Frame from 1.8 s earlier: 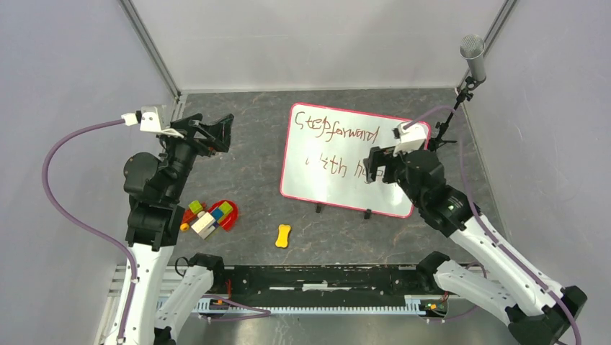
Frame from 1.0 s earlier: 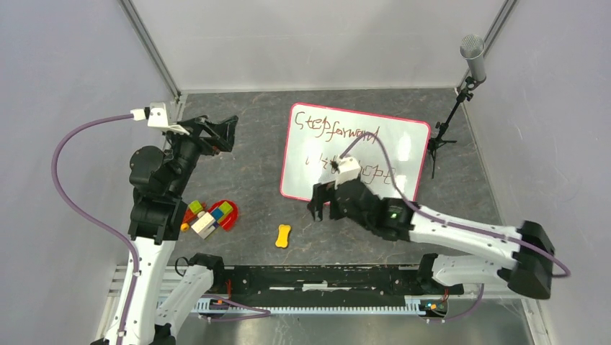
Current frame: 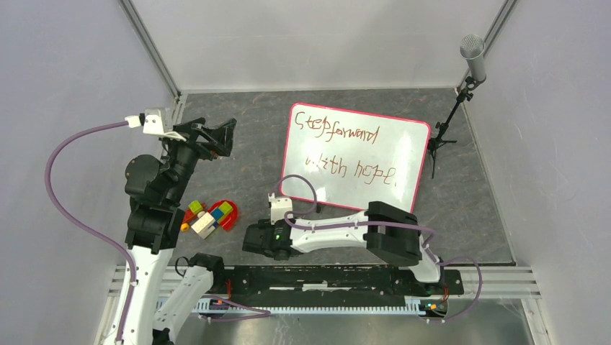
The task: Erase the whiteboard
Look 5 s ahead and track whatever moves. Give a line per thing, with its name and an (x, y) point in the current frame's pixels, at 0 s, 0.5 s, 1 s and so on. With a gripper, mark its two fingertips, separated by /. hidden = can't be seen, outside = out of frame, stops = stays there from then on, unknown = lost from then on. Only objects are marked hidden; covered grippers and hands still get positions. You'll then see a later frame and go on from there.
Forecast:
robot's left gripper: (205, 117)/(233, 117) (206, 117)/(234, 118) (206, 117)/(234, 117) (208, 117)/(235, 117) (217, 117)/(244, 115) (229, 124)/(253, 121) (268, 137)/(285, 135) (278, 140)/(289, 138) (283, 138)/(291, 136) (286, 132)/(293, 130) (290, 140)/(296, 137)
robot's right gripper: (271, 243)/(295, 241) (278, 235)/(294, 234) (281, 232)/(292, 231) (285, 231)/(293, 230) (311, 221)/(318, 217) (332, 196)/(339, 191) (353, 171)/(361, 168) (354, 163)/(362, 160) (349, 145)/(357, 141) (369, 135)/(377, 134) (387, 137)/(395, 136)

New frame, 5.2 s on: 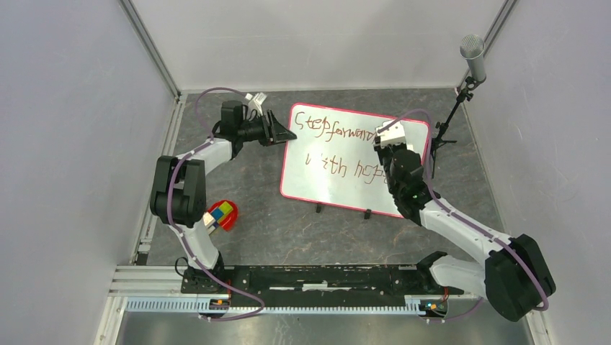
robot's left gripper: (290, 139)/(296, 137) (293, 137)/(296, 136) (292, 137)/(295, 137) (290, 138)/(295, 138) (284, 125)/(295, 122) (286, 108)/(290, 107) (291, 110)/(291, 109) (296, 112)/(296, 112) stops
robot's right gripper: (383, 137)/(391, 135) (366, 143)/(373, 140) (348, 143)/(355, 140) (378, 137)/(385, 135) (373, 140)/(380, 137) (372, 141)/(379, 138) (372, 137)/(380, 135) (370, 137)/(381, 134) (369, 138)/(386, 133) (370, 135)/(377, 133) (336, 134)/(342, 131)

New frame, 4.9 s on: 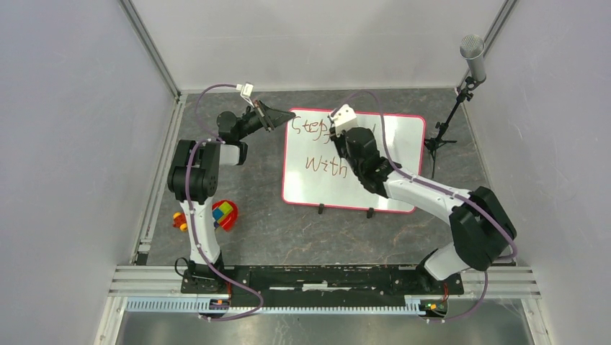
robot's right gripper: (338, 135)/(344, 132) (370, 131)/(377, 130) (363, 131)/(370, 129) (329, 131)/(334, 129) (381, 126)/(388, 125) (319, 129)/(325, 126) (340, 131)/(345, 129) (330, 139)/(336, 137) (308, 143)/(313, 141) (351, 129)/(356, 128) (301, 128)/(306, 125)

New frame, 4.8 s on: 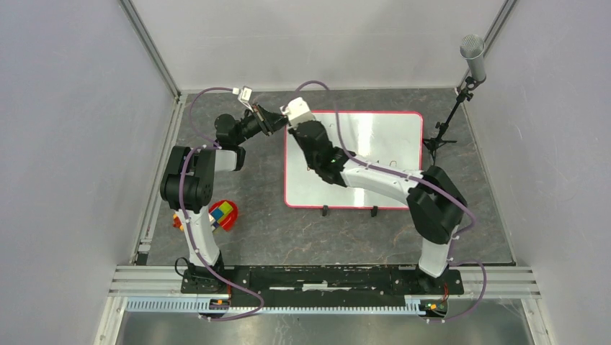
robot's left gripper: (292, 116)/(292, 116) (292, 116)/(292, 116) (291, 117)/(291, 117) (291, 117)/(291, 117) (291, 117)/(291, 117) (291, 117)/(291, 117) (283, 107)/(285, 109) (287, 111)/(287, 112) (290, 114)/(291, 115) stops
robot's right gripper: (305, 124)/(311, 122) (342, 126)/(347, 124) (299, 123)/(304, 121) (336, 130)/(341, 128) (297, 134)/(302, 131) (324, 139)/(329, 137) (328, 141)/(333, 138) (320, 134)/(325, 131) (316, 130)/(321, 127) (300, 125)/(305, 121) (297, 142)/(302, 139)

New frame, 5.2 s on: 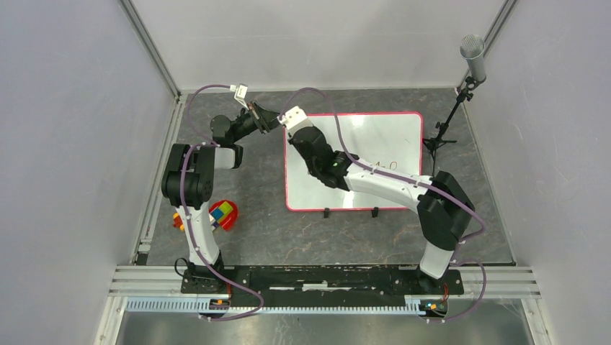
robot's right gripper: (307, 137)/(312, 134) (296, 128)/(301, 125) (305, 134)/(310, 131) (293, 130)/(298, 127) (309, 143)/(314, 140) (294, 125)/(298, 122) (326, 155)/(331, 152) (295, 178)/(300, 174) (337, 168)/(343, 167) (312, 167)/(317, 165) (351, 162)/(357, 162)

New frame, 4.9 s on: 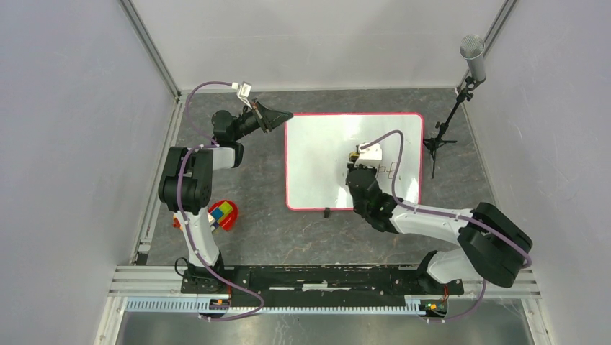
robot's left gripper: (293, 114)/(293, 114) (293, 114)/(293, 114) (293, 114)/(293, 114) (293, 114)/(293, 114) (293, 114)/(293, 114) (294, 115)/(295, 116) (282, 119)/(290, 125) (279, 144)/(287, 145) (289, 148)/(293, 149) (296, 153)/(300, 154) (297, 153)/(299, 154)
robot's right gripper: (353, 161)/(359, 161) (315, 168)/(320, 166) (355, 160)/(361, 160) (319, 163)/(324, 162) (354, 174)/(359, 174) (326, 172)/(335, 169) (323, 179)/(349, 167) (320, 175)/(345, 165) (320, 175)/(338, 168) stops

